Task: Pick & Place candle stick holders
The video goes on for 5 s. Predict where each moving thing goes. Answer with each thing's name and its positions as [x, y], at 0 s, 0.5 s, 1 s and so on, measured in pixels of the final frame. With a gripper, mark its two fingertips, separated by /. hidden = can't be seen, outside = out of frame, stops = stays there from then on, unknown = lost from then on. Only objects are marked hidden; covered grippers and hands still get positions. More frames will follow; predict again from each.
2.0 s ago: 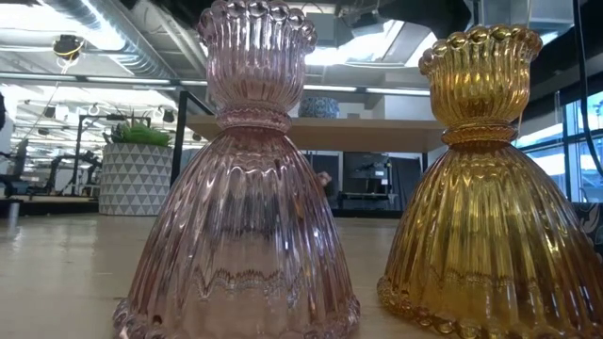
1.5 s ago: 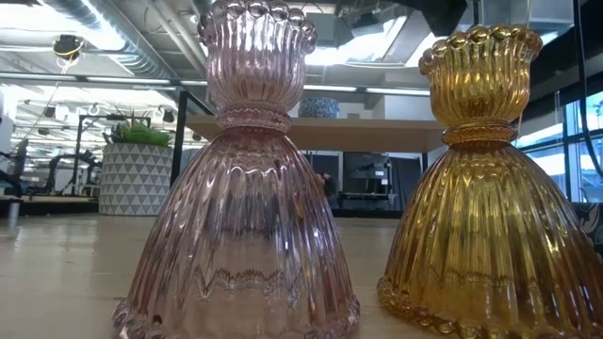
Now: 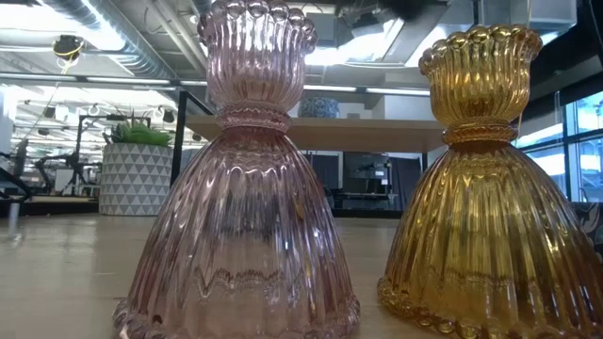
pink glass candlestick holder: [244, 184] [244, 184] [244, 184] [244, 184] [244, 184] [244, 184] [249, 184] [273, 184] [311, 185] [346, 185] [361, 165]
amber glass candlestick holder: [490, 188] [490, 188] [490, 188] [490, 188] [490, 188] [490, 188] [490, 188] [492, 188] [517, 189] stops
robot's right gripper: outside/[314, 1] outside/[324, 68] outside outside outside outside/[293, 38] [272, 15]/[312, 96] [273, 72]/[315, 131] [300, 125]/[335, 149] [347, 144]/[370, 155] [356, 105]/[361, 108]

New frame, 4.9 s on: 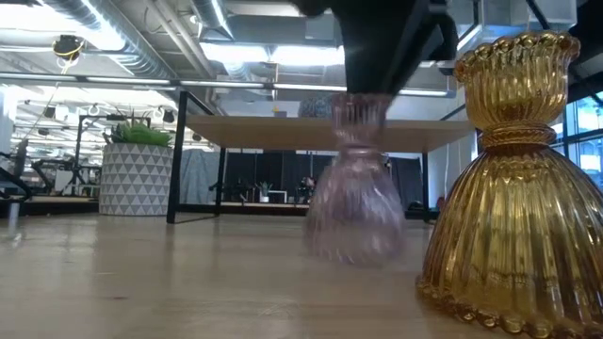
pink glass candlestick holder: [357, 180] [376, 108] [401, 158] [412, 190] [412, 190] [414, 190] [419, 190] [425, 190] [429, 172] [432, 142] [436, 112]
robot's right gripper: [358, 124]/[364, 127] [368, 52]/[372, 55] outside outside [534, 56]/[520, 63] [451, 56]/[411, 75] [458, 140]/[421, 139] [446, 158]/[425, 155] [435, 154]/[430, 153] [433, 107]/[429, 107] [437, 74]/[434, 75]

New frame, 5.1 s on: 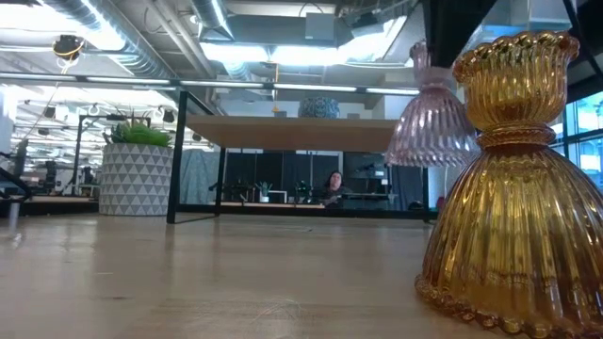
pink glass candlestick holder: [436, 105] [402, 72] [368, 38] [343, 14] [358, 34] [380, 71] [397, 99] [409, 109] stops
robot's right gripper: [439, 68]/[436, 69] [407, 18]/[405, 19] [353, 8]/[352, 10] outside [368, 12]/[368, 14] [385, 49]/[385, 50] [400, 77]/[400, 77] [409, 93]/[409, 93] stops

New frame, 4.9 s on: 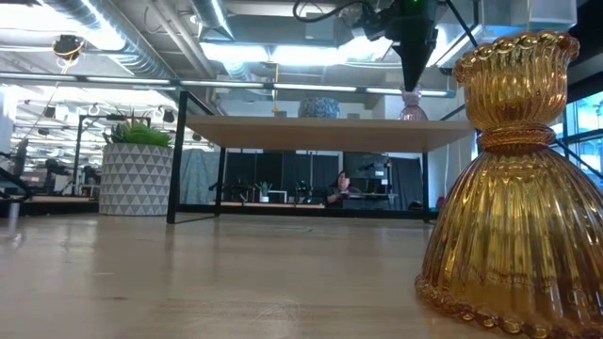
robot's right gripper: [407, 93]/[408, 93] [406, 93]/[407, 93] [404, 90]/[407, 89] [394, 74]/[397, 72] [362, 3]/[361, 23] outside outside outside outside outside outside

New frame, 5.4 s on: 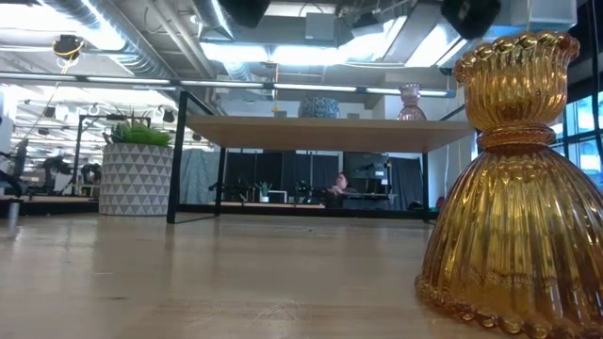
amber glass candlestick holder: [522, 188] [522, 188] [522, 188] [522, 188] [526, 190] [464, 190] [384, 189] [352, 188] stops
robot's left gripper: outside [281, 0]/outside outside outside outside outside [233, 8]/outside [219, 63]/[212, 54] [285, 117]/[280, 106] [313, 151]/[310, 136] [330, 143]/[327, 126]
robot's right gripper: outside outside outside outside/[510, 18] outside/[502, 83] [467, 120]/[421, 124] [342, 61]/[332, 72] outside outside/[473, 20] [442, 80]/[461, 89] [424, 150]/[442, 146]

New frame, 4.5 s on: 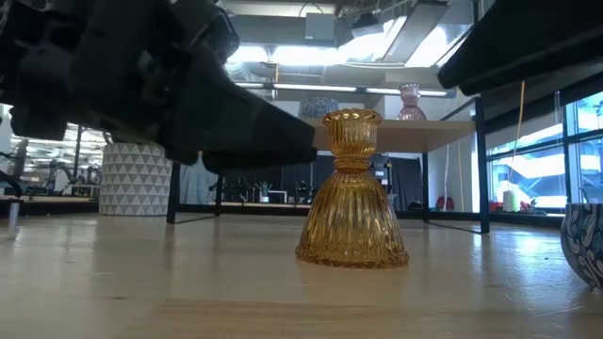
amber glass candlestick holder: [352, 188] [352, 188] [341, 188] [325, 188] [309, 188] [306, 188] [313, 161] [297, 93] [297, 41] [293, 45] [308, 65]
robot's left gripper: [315, 153]/[312, 138] [330, 143]/[327, 127] [330, 151]/[328, 138] [330, 154]/[329, 142] [327, 165]/[325, 156] [328, 170]/[328, 164] [334, 148]/[333, 140] [320, 87]/[320, 78] [308, 27]/[311, 19] [294, 36]/[297, 31] [315, 51]/[318, 47]
robot's right gripper: [439, 83]/[460, 91] [421, 150]/[438, 146] [359, 168]/[377, 166] [320, 143]/[341, 145] [336, 153]/[353, 152] [357, 158]/[373, 155] [359, 159]/[374, 155] [372, 160]/[384, 156] [370, 157]/[383, 155] stops

